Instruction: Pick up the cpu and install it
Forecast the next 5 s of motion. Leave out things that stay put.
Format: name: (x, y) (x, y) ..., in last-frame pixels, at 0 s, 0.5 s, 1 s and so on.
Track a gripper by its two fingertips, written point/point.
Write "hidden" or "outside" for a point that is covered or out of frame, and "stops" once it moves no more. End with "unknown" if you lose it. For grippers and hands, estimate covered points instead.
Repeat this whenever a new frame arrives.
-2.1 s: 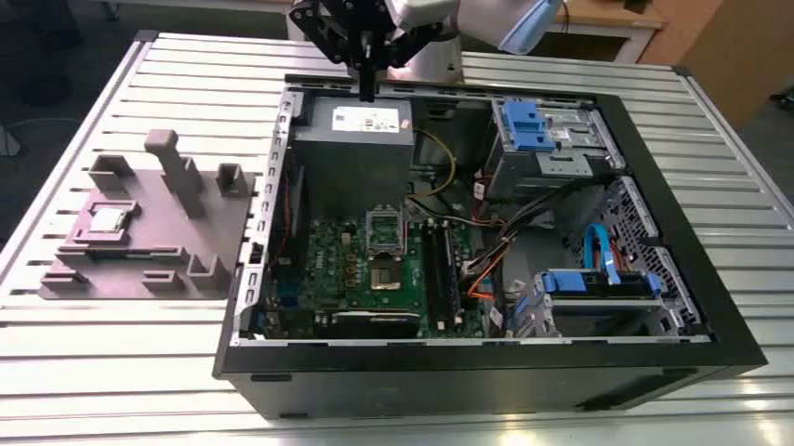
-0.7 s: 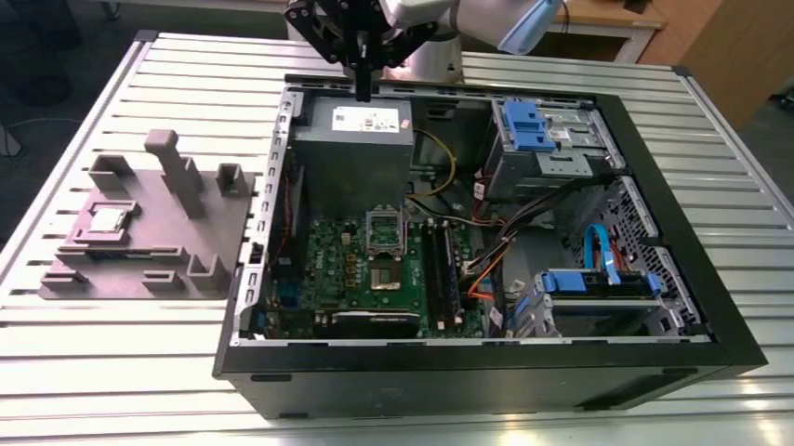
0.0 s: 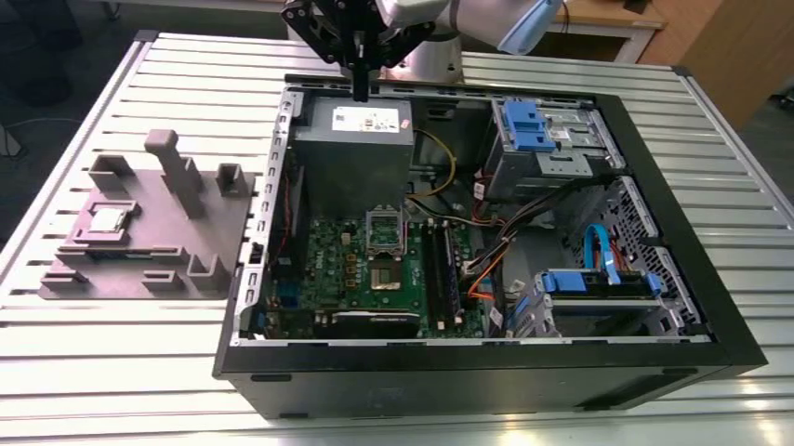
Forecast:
gripper: (362, 99)/(362, 99) (354, 99)/(354, 99) (353, 99)/(353, 99) (351, 99)/(350, 99) (349, 99)/(349, 99) (347, 99)/(347, 99) (346, 99)/(346, 99) (344, 99)/(344, 99) stops

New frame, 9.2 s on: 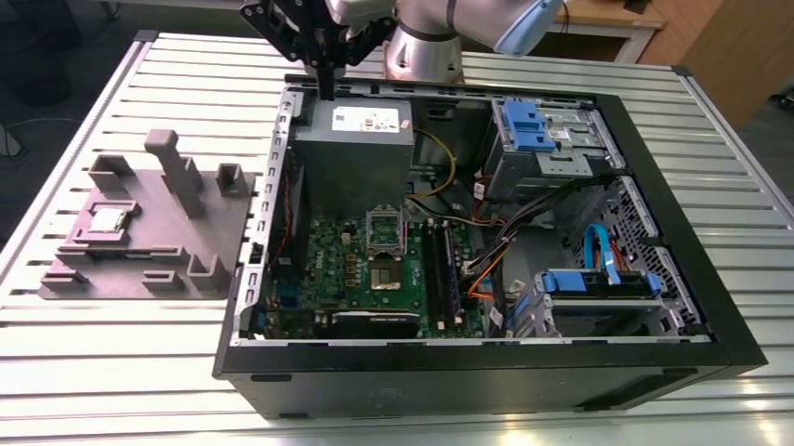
gripper: (329, 99)/(329, 99) (328, 99)/(328, 99) (326, 99)/(326, 99) (323, 99)/(322, 99) (320, 99)/(320, 99) (318, 99)/(318, 99) (316, 99)/(316, 99) stops

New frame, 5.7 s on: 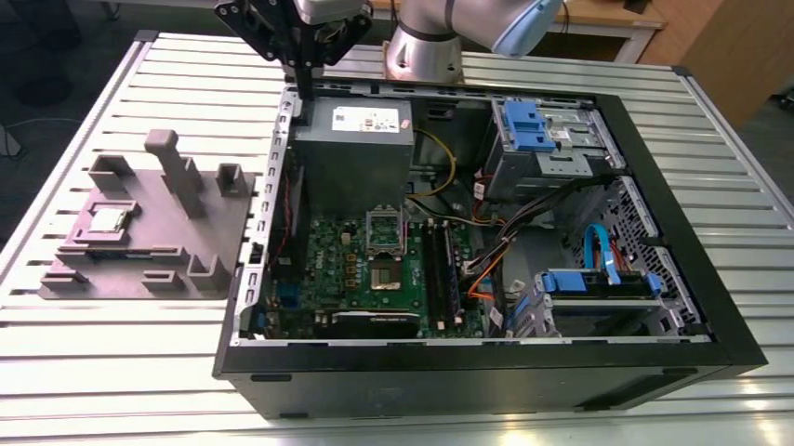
gripper: (309, 99)/(309, 99) (307, 99)/(307, 99) (306, 99)/(306, 99) (304, 99)/(304, 99) (302, 99)/(302, 99) (301, 99)/(300, 99) (299, 99)/(299, 99) (297, 99)/(297, 99) stops

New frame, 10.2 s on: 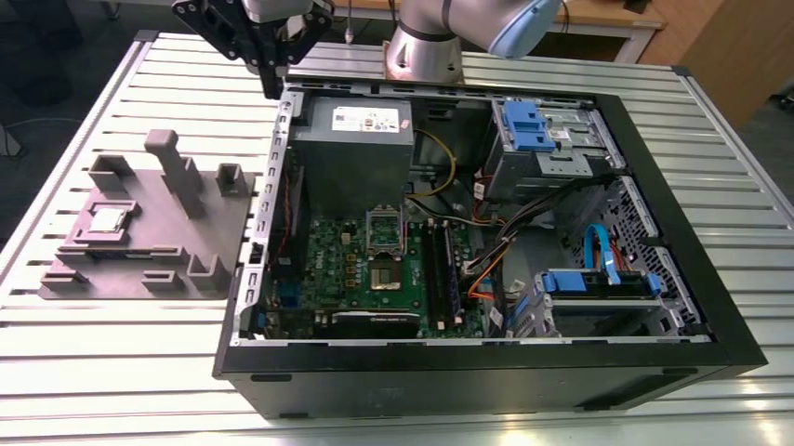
gripper: (275, 99)/(275, 99) (273, 99)/(273, 99) (271, 98)/(271, 98) (270, 98)/(270, 98) (269, 98)/(268, 98) (267, 98)/(267, 98) (266, 99)/(265, 99) (265, 99)/(265, 99) (251, 99)/(251, 99) stops

